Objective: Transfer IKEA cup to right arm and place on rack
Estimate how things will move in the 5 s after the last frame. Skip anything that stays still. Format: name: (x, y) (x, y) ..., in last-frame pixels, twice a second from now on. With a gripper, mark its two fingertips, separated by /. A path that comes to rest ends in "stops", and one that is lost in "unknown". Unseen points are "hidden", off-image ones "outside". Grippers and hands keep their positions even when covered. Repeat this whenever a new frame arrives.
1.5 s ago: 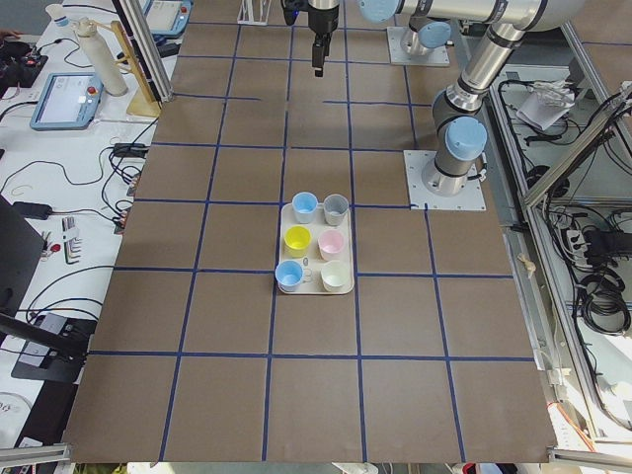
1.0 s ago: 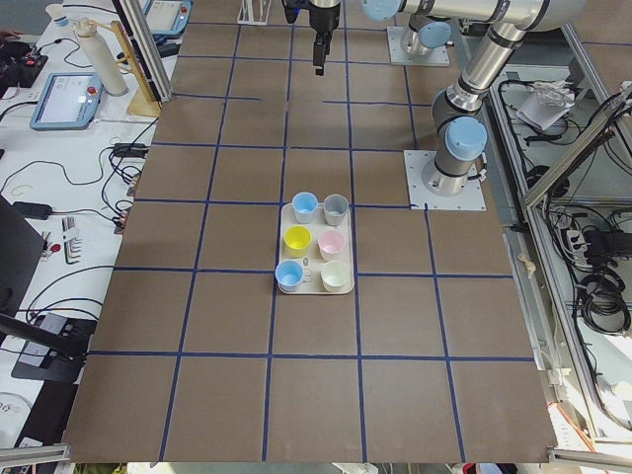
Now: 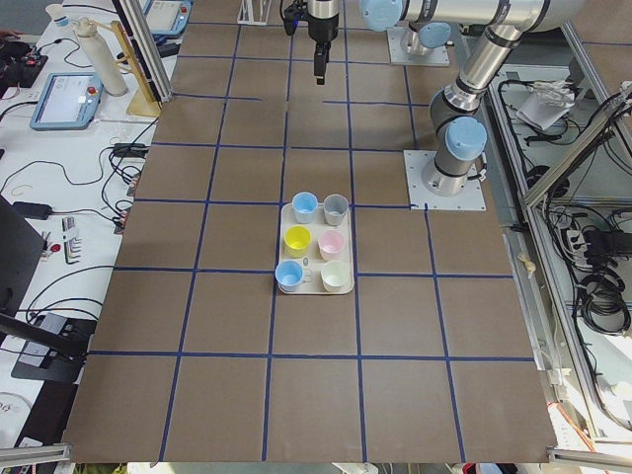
light blue cup: (305, 207) (305, 207) (305, 207) (305, 207) (305, 207) (305, 207) (305, 207) (302, 193) (298, 179) hidden hidden
robot's left gripper: (321, 85)/(325, 65) (313, 111)/(319, 89) (300, 163)/(310, 140) (292, 195)/(304, 174) (292, 212)/(301, 196) (295, 217)/(303, 202) (297, 218)/(304, 206) (299, 210)/(299, 209) (294, 177)/(294, 176) (300, 106)/(300, 105) (306, 51)/(306, 50)

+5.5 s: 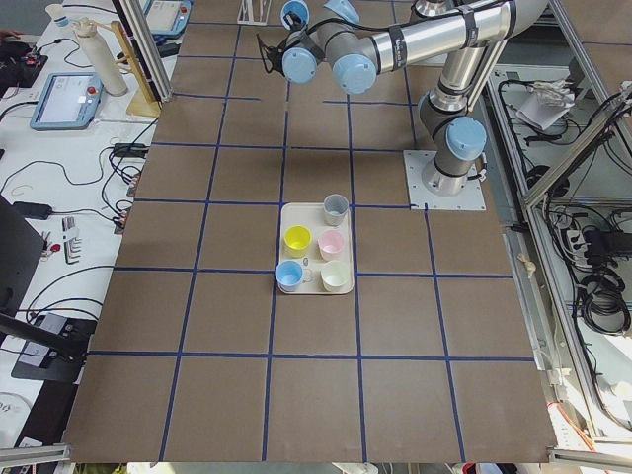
light blue cup: (294, 14) (295, 6) (295, 1) hidden hidden hidden hidden hidden hidden hidden hidden
robot's left gripper: (304, 24)/(303, 24) (302, 2)/(302, 1) (307, 3)/(306, 2) (306, 3)/(305, 3) outside outside outside outside outside (315, 13)/outside (322, 45)/(307, 17)

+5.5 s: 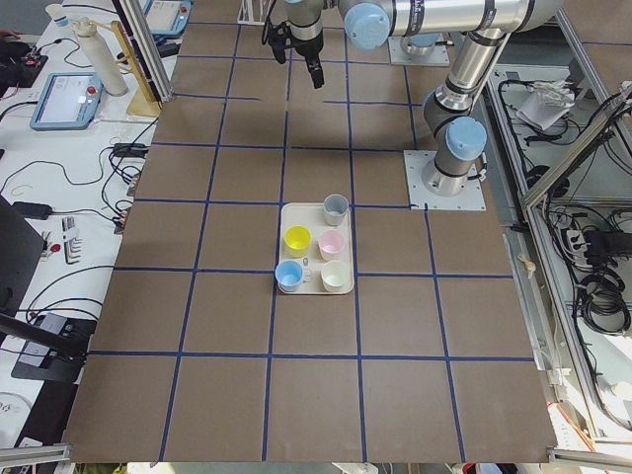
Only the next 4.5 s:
robot's left gripper: (318, 87)/(309, 62) (324, 90)/(318, 69) stops

